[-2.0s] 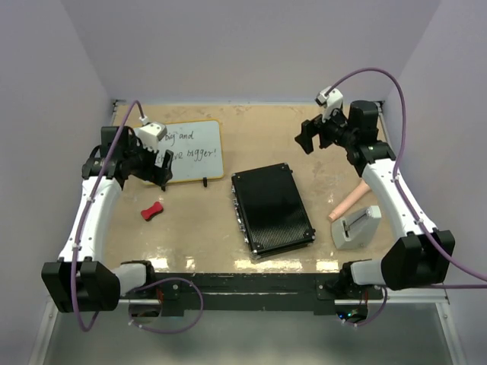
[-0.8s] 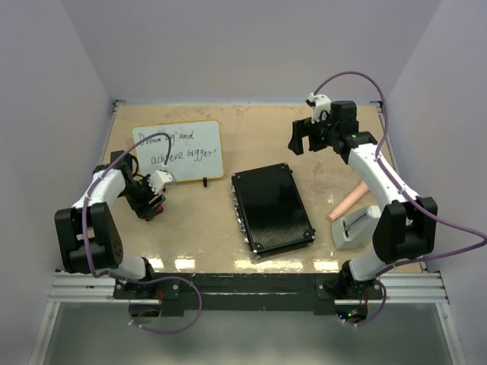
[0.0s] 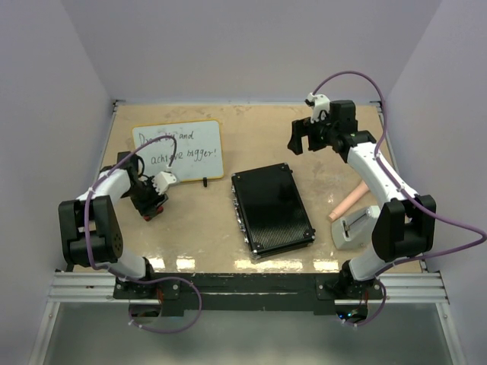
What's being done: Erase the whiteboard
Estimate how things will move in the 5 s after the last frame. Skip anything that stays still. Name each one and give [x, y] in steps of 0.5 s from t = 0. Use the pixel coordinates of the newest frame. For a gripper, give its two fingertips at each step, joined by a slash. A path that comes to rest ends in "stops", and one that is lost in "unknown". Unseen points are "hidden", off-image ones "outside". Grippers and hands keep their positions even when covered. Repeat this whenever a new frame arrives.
red eraser: [152, 211] [152, 211] [151, 194] [148, 161] [149, 155] [150, 154] [150, 154] [150, 154] [149, 154] [143, 143] [125, 155]
yellow-framed whiteboard: [179, 152] [179, 152] [179, 152] [179, 152] [179, 152] [180, 152] [189, 152] [184, 166] [172, 181] [170, 184] [170, 184]
robot's left gripper: [149, 204]/[155, 214] [152, 210]/[153, 212] [152, 188]/[152, 188] [147, 161]/[147, 161] [148, 155]/[148, 155] [149, 155]/[149, 155] [149, 155]/[150, 155] [149, 155]/[149, 155] [147, 154]/[147, 154] [143, 144]/[143, 144] [121, 147]/[121, 147]
robot's right gripper: [289, 146]/[311, 138] [289, 146]/[310, 138] [266, 150]/[278, 126] [219, 190]/[207, 175] [206, 190]/[193, 184] [212, 185]/[200, 181] [204, 182]/[203, 182] [196, 201]/[194, 201] [190, 218]/[182, 217] [186, 220]/[167, 214] [181, 183]/[174, 154]

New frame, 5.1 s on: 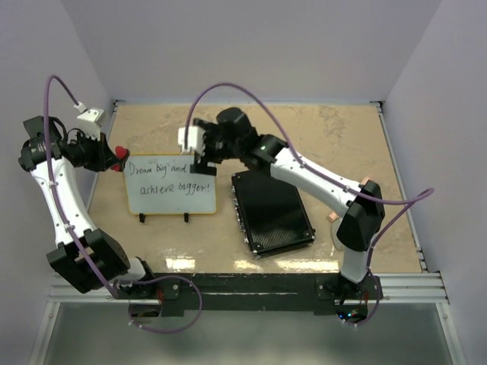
red eraser: [119, 159] [130, 181] [132, 183] [129, 175] [131, 172] [133, 172] [136, 174] [140, 176] [142, 174] [142, 177] [141, 183]
robot's left gripper: [119, 158]/[119, 158] [128, 180]/[128, 181] [129, 183]/[129, 183] [126, 173]/[126, 174] [127, 171]/[127, 171] [130, 170]/[130, 171] [132, 172]/[132, 172] [139, 174]/[139, 174] [129, 163]/[138, 172] [136, 172]/[145, 183] [134, 166]/[142, 176]
robot's right gripper: [193, 166]/[194, 137] [201, 175]/[207, 157] [196, 174]/[199, 166] [196, 172]/[197, 168] [217, 150]/[223, 137] [213, 163]/[218, 156] [206, 167]/[210, 159] [206, 164]/[208, 160] [207, 162]/[207, 161] [204, 164]/[204, 163] [204, 165]/[204, 164]

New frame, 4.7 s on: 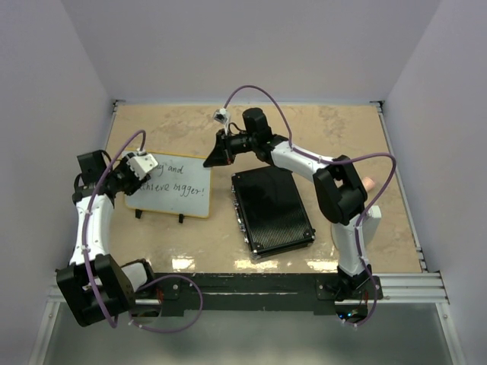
red eraser: [142, 179] [140, 186] [140, 190] [141, 188] [141, 187] [142, 188] [139, 181] [134, 170] [135, 163] [125, 165] [139, 166]
robot's left gripper: [137, 168]/[145, 178] [136, 169]/[142, 177] [136, 176]/[144, 188] [131, 181]/[141, 191] [137, 183]/[144, 190] [135, 182]/[144, 189] [139, 186]/[143, 189] [130, 171]/[135, 174] [130, 161]/[135, 164] [121, 163]/[125, 165] [136, 164]/[140, 167]

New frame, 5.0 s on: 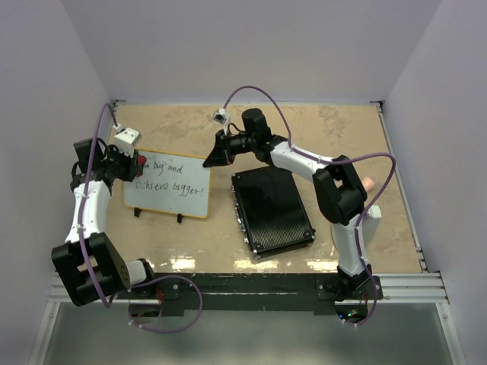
red eraser: [140, 166] [133, 168] [121, 159] [127, 168] [119, 156] [135, 169] [136, 164] [142, 163] [155, 166] [144, 164] [163, 165]
robot's left gripper: [135, 164]/[140, 166] [127, 162]/[131, 164] [119, 162]/[124, 164] [120, 164]/[125, 166] [115, 154]/[120, 156] [132, 167]/[137, 169] [131, 162]/[136, 164] [141, 162]/[146, 164] [142, 163]/[146, 165] [146, 164]/[150, 166] [161, 162]/[165, 165]

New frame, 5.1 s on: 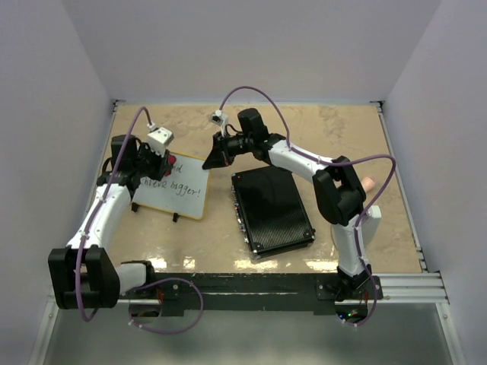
red eraser: [169, 165] [151, 166] [167, 169] [148, 165] [166, 169] [146, 162] [149, 165] [164, 170] [146, 166] [157, 168] [153, 168]
robot's left gripper: [165, 163]/[169, 166] [142, 165]/[147, 166] [164, 167]/[169, 169] [145, 163]/[149, 165] [160, 169]/[164, 171] [153, 162]/[158, 164] [157, 165]/[161, 167] [160, 168]/[165, 170] [139, 164]/[144, 165] [157, 166]/[162, 168] [146, 167]/[151, 168]

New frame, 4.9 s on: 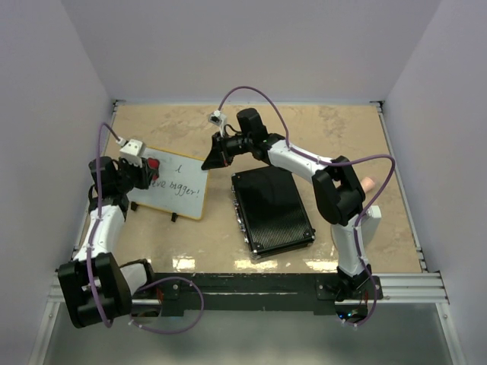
red eraser: [152, 169] [159, 163] [158, 166] [185, 170] [175, 166] [177, 167] [172, 168] [177, 170] [151, 170] [132, 182] [131, 178]
robot's left gripper: [150, 168]/[155, 169] [157, 162]/[162, 164] [144, 164]/[149, 165] [179, 167]/[183, 169] [167, 165]/[171, 166] [177, 167]/[181, 169] [164, 167]/[168, 168] [173, 169]/[178, 171] [153, 168]/[157, 169] [129, 181]/[134, 183] [128, 175]/[132, 178]

